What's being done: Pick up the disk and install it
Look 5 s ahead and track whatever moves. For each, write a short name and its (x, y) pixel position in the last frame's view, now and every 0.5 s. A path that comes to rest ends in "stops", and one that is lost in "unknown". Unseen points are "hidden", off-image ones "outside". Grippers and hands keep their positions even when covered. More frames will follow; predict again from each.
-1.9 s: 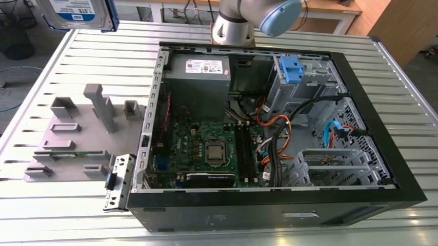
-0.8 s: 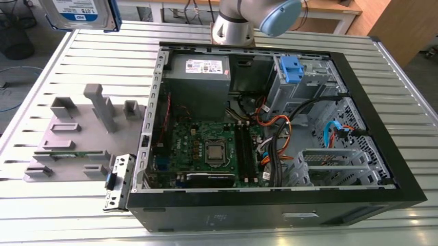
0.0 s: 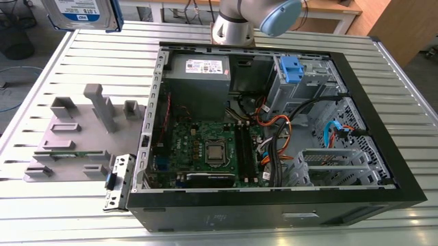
hard drive in blue caddy: (83, 13) (84, 13) (85, 13) (86, 13) (87, 13) (88, 13) (90, 14) (92, 14) (94, 14) (96, 14) (99, 14)

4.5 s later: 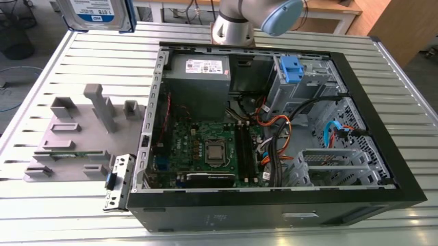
hard drive in blue caddy: (96, 14) (99, 14) (101, 14) (103, 14) (105, 14) (107, 14) (109, 14) (111, 14) (113, 14) (114, 14) (116, 14)

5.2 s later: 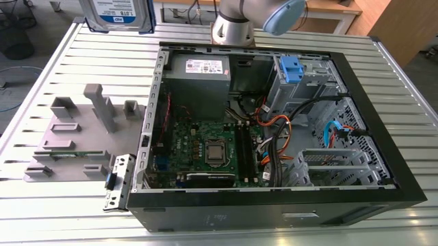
hard drive in blue caddy: (117, 14) (119, 14) (120, 14) (122, 14) (123, 14) (125, 15) (127, 15) (129, 15) (131, 15) (133, 15) (135, 15)

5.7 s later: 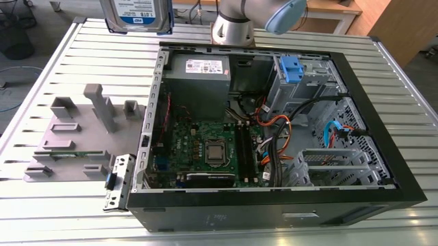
hard drive in blue caddy: (137, 15) (139, 15) (140, 15) (142, 15) (145, 16) (148, 16) (155, 16) (163, 17) (169, 17) (175, 18) (180, 18)

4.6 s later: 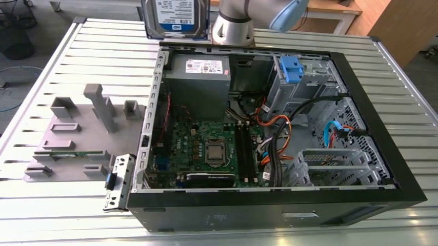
hard drive in blue caddy: (176, 18) (181, 18) (188, 19) (194, 20) (201, 20) (208, 21) (215, 23) (221, 23) (227, 24) (232, 24) (235, 25)

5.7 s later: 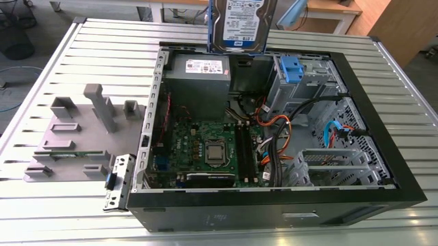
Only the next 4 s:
hard drive in blue caddy: (241, 25) (244, 26) (245, 26) (246, 26) (246, 27) (247, 28) (248, 29) stops

